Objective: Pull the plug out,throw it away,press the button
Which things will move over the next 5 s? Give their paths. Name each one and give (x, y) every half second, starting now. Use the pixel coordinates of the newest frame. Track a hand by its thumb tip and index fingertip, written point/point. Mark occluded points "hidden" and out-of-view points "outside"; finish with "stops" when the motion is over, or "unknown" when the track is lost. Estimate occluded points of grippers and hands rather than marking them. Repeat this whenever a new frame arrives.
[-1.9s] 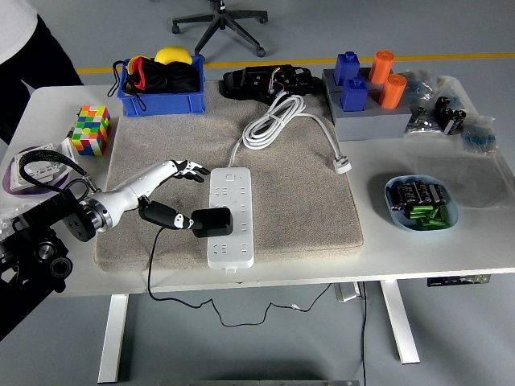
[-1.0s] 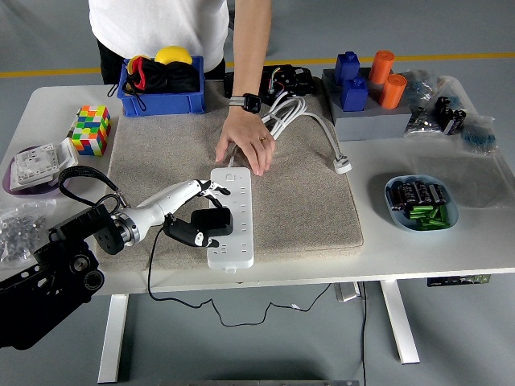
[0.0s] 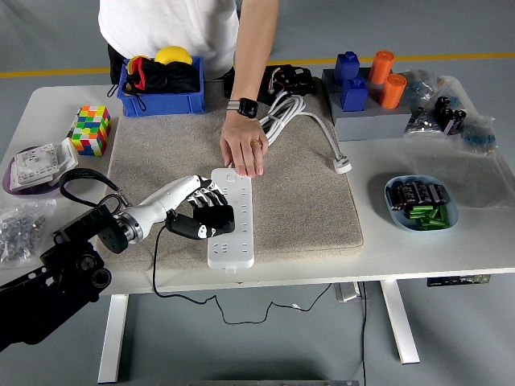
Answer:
black power adapter: (214, 220) (212, 210) (214, 210) (193, 179) (173, 175) (168, 180) (164, 183) (163, 183) hidden hidden hidden
white and black robot hand: (220, 230)/(226, 203) (220, 220)/(218, 191) (221, 219)/(219, 191) (200, 188)/(194, 161) (181, 182)/(176, 158) (178, 184)/(174, 158) (173, 185)/(170, 151) (214, 184)/(217, 139) (231, 176)/(238, 162) (223, 175)/(234, 175) (220, 179)/(231, 180)
human hand with watch and ring on the right: (226, 165)/(242, 175) (228, 165)/(243, 176) (212, 179)/(250, 197) (211, 179)/(251, 196) (224, 165)/(253, 180) stops
human hand on the left: outside (65, 2)/(59, 5) (67, 3)/(60, 6) (68, 15)/(63, 18) (76, 23)/(71, 26) (73, 26)/(69, 30) (75, 28)/(71, 32) (77, 29)/(74, 33) (78, 31)/(74, 36) stops

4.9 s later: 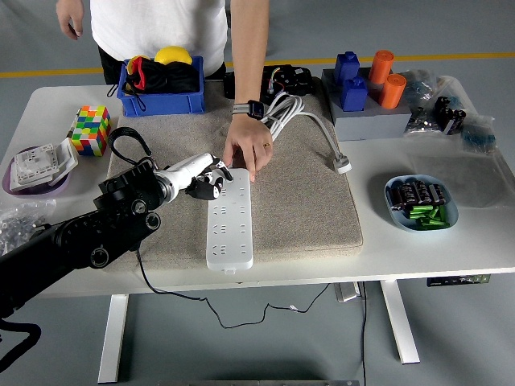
white and black robot hand: (220, 179)/(231, 179) (220, 180)/(232, 181) (205, 157)/(216, 151) (167, 141)/(171, 123) (109, 139)/(102, 109) (83, 134)/(70, 105) (77, 125)/(64, 96) (76, 123)/(62, 95) (79, 126)/(66, 98) (79, 128)/(67, 100) (81, 129)/(69, 102)
human hand with watch and ring on the right: (224, 166)/(253, 181) (224, 166)/(253, 181) (223, 165)/(253, 181) (218, 113)/(239, 122) (210, 35)/(217, 31) outside outside outside outside outside outside
human hand on the left: (80, 35)/(76, 39) (80, 35)/(77, 40) (91, 32)/(89, 37) (97, 31)/(96, 35) outside outside outside outside outside outside outside

